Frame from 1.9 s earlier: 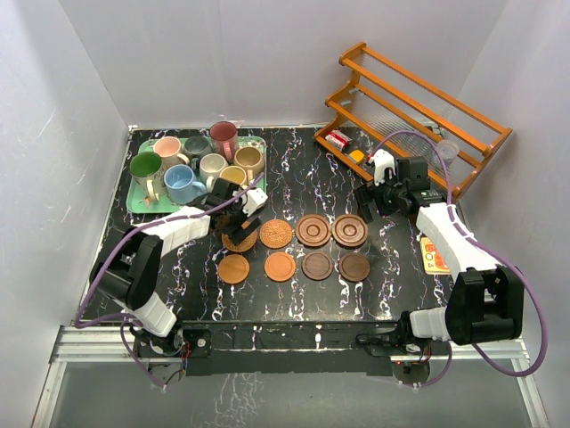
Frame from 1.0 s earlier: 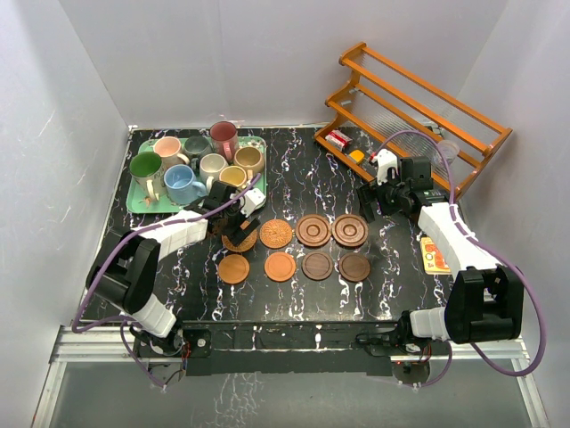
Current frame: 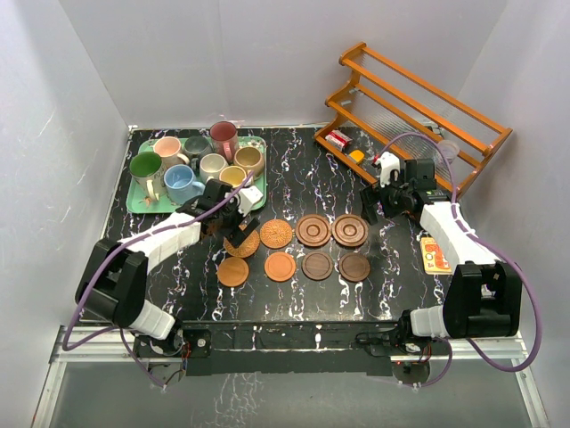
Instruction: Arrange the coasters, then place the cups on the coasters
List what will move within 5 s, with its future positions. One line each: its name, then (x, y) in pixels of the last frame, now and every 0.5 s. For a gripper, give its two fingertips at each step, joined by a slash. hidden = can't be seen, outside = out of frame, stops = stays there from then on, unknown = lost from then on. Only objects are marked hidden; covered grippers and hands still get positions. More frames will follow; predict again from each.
robot's left gripper: (225, 216)/(245, 238) (223, 220)/(242, 241) (215, 217)/(236, 237) (217, 218)/(238, 237) (220, 208)/(241, 228) (200, 187)/(226, 204) (173, 165)/(199, 172) (147, 161)/(168, 163) (155, 157)/(172, 159) (199, 156)/(211, 161) (228, 168)/(236, 173)
robot's right gripper: (362, 215)/(388, 201) (361, 216)/(386, 203) (361, 216)/(386, 203) (361, 216)/(386, 203) (361, 217)/(386, 204) (352, 189)/(377, 174) (347, 193)/(371, 177) (345, 193)/(370, 177) (345, 195)/(369, 179) stops

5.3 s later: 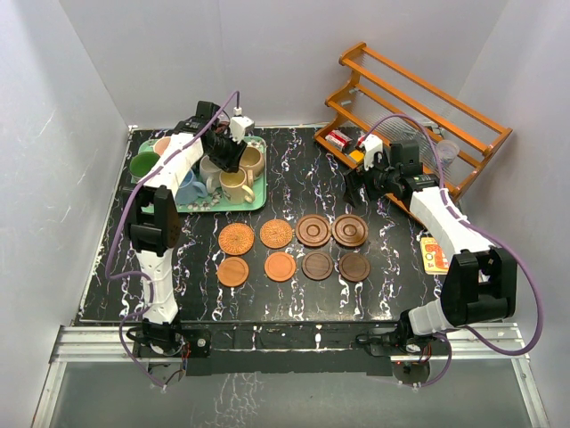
yellow mug: (234, 184) (234, 184) (234, 184) (235, 185) (237, 184) (244, 183) (283, 181) (310, 190) (313, 194) (314, 196) (333, 208)
robot's left gripper: (231, 166)/(237, 171) (230, 163)/(237, 169) (230, 164)/(236, 170) (231, 173)/(236, 177) (232, 174)/(233, 176) (234, 173)/(235, 175) (274, 167)/(275, 169) (302, 179)/(304, 180) (307, 183)/(308, 184) (311, 184)/(312, 186) (309, 173)/(323, 188)
robot's right gripper: (343, 198)/(367, 182) (343, 201)/(366, 185) (343, 204)/(366, 189) (343, 207)/(366, 192) (343, 207)/(366, 192) (343, 207)/(366, 192) (335, 203)/(352, 187) (324, 213)/(336, 196) (328, 206)/(335, 197) (328, 204)/(330, 201) (345, 214)/(347, 211)

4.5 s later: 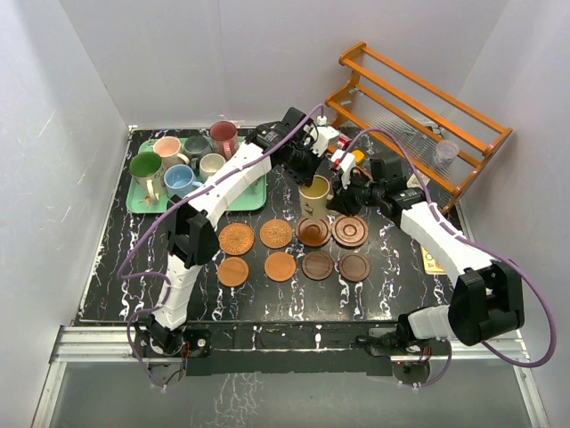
yellow mug: (314, 196) (334, 209) (348, 216) (347, 217) (346, 218) (348, 218) (349, 218) stops
robot's left gripper: (310, 184)/(312, 186) (308, 173)/(322, 188) (282, 161)/(301, 179) (282, 161)/(301, 180) (282, 160)/(301, 180) (282, 160)/(301, 180) (282, 161)/(301, 180) (278, 167)/(296, 187) (276, 165)/(294, 186) stops
robot's right gripper: (328, 204)/(330, 201) (346, 215)/(348, 212) (359, 222)/(361, 219) (358, 221)/(361, 218) (358, 223)/(360, 220) (359, 224)/(361, 220) (363, 227)/(366, 222) (366, 229)/(370, 224) (368, 233)/(371, 229) stops

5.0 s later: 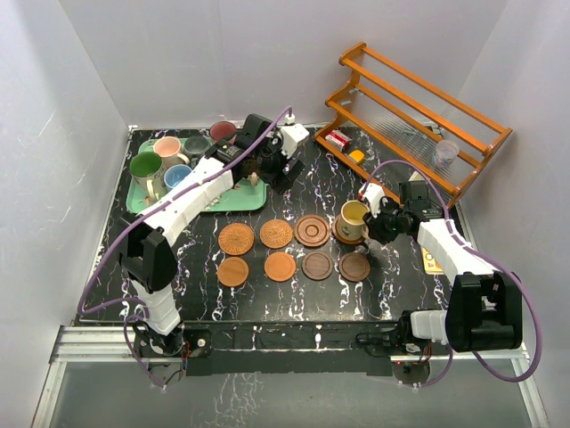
light blue mug: (183, 185) (183, 185) (183, 185) (183, 185) (183, 185) (183, 185) (185, 186) (190, 188) (190, 189) (194, 187) (204, 181)
robot's left gripper: (272, 166)/(291, 186) (231, 153)/(254, 165) (157, 166)/(178, 167) (154, 178)/(171, 179) (158, 175)/(172, 176) (164, 177)/(176, 177) (167, 182)/(176, 183) (174, 186)/(181, 187) (176, 187)/(182, 188) (176, 187)/(179, 187) (191, 175)/(195, 176)
robot's right gripper: (369, 235)/(374, 229) (368, 219)/(382, 207) (357, 203)/(372, 192) (355, 206)/(370, 195) (355, 207)/(369, 196) (355, 207)/(369, 196) (354, 207)/(369, 196) (354, 208)/(369, 197) (354, 208)/(369, 197) (353, 210)/(367, 198) (347, 209)/(361, 196)

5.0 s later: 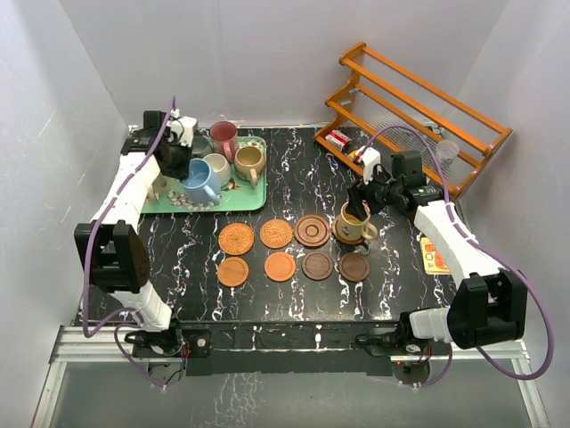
light blue mug: (199, 181) (262, 179) (282, 191) (279, 192) (278, 194) (289, 196) (310, 216) (309, 218) (311, 220) stops
robot's left gripper: (186, 176)/(189, 176) (249, 167)/(251, 169) (269, 177)/(272, 179) (266, 177)/(269, 179) (266, 181)/(269, 183) (278, 185)/(281, 187) (298, 204)/(300, 205) (296, 207)/(298, 208) (298, 210)/(301, 212) stops
robot's right gripper: (346, 209)/(361, 197) (355, 204)/(374, 192) (369, 197)/(398, 184) (369, 196)/(399, 183) stops

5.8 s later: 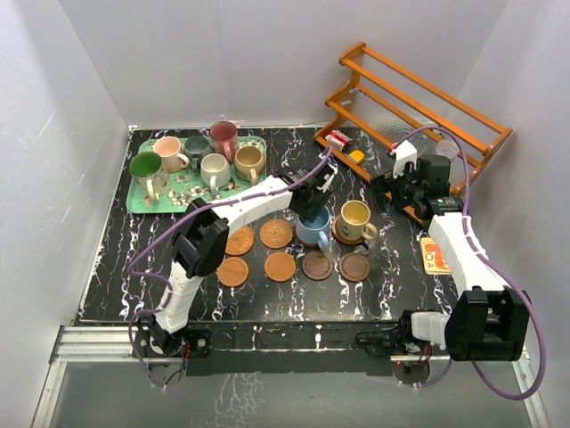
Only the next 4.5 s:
robot's left gripper: (296, 209)/(309, 217) (291, 190)/(311, 205) (263, 158)/(287, 174) (227, 141)/(249, 149) (236, 148)/(251, 154) (235, 151)/(247, 156) (237, 153)/(247, 157) (237, 164)/(247, 168) (237, 162)/(247, 166) (239, 166)/(241, 167)

